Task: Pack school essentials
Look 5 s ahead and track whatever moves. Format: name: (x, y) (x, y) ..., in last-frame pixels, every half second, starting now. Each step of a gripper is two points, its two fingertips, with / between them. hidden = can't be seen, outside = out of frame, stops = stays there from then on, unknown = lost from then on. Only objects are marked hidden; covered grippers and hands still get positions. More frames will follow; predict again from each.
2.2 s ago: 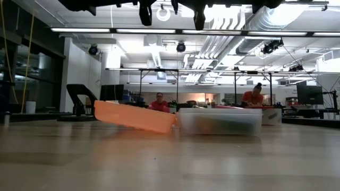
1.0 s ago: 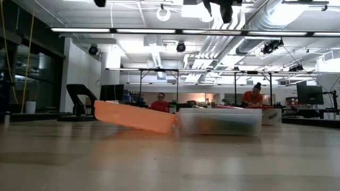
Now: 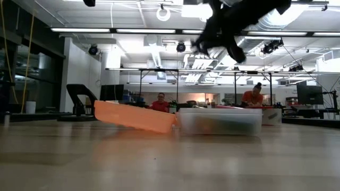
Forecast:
small eraser: (195, 48) (188, 86) (188, 98) hidden hidden hidden hidden hidden hidden hidden hidden
robot's left gripper: outside outside outside outside outside outside outside outside (114, 4)/(114, 4) (106, 34)/(106, 34) (85, 77)/(85, 77)
robot's right gripper: (192, 49)/(192, 49) (183, 89)/(183, 90) (182, 101)/(183, 102) (179, 98)/(188, 107) (194, 47)/(200, 57) (205, 39)/(206, 40) (228, 12)/(228, 12) (230, 2)/(230, 2) (231, 32)/(231, 32) (256, 113)/(256, 113) (243, 127)/(243, 127)

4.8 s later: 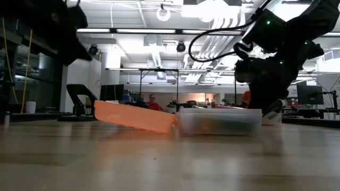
clear pencil box with orange lid: (180, 119) (174, 119) (169, 118) (172, 115) (178, 109) (184, 103) (193, 108) (197, 113) (196, 114) stops
robot's left gripper: (94, 57)/(94, 57) (91, 94)/(91, 94) (100, 113)/(100, 113) (112, 101)/(112, 101) (133, 68)/(133, 68) (151, 69)/(151, 69) (168, 77)/(168, 77) (183, 72)/(183, 72) outside outside outside
robot's right gripper: (244, 123)/(244, 123) (237, 123)/(237, 123) (233, 120)/(233, 120) (233, 121)/(233, 121) (231, 120)/(231, 120) (228, 117)/(228, 117) (226, 115)/(226, 115) (241, 98)/(241, 98) (207, 62)/(207, 62) (197, 98)/(197, 98) (192, 74)/(192, 74)

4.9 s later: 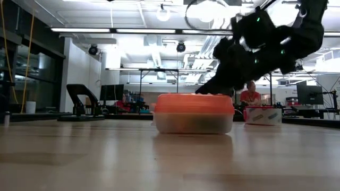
robot's left gripper: outside outside outside outside (83, 11)/(83, 11) (86, 31)/(86, 31) (87, 41)/(87, 41) stops
robot's right gripper: (194, 94)/(194, 94) (195, 1)/(195, 1) outside outside outside outside outside (269, 18)/(269, 18) (264, 50)/(264, 50) stops

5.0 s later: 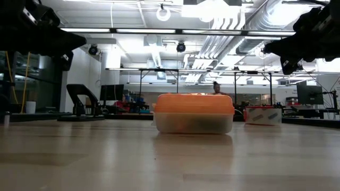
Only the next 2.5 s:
robot's left gripper: (87, 41)/(87, 41) (76, 32)/(76, 32) stops

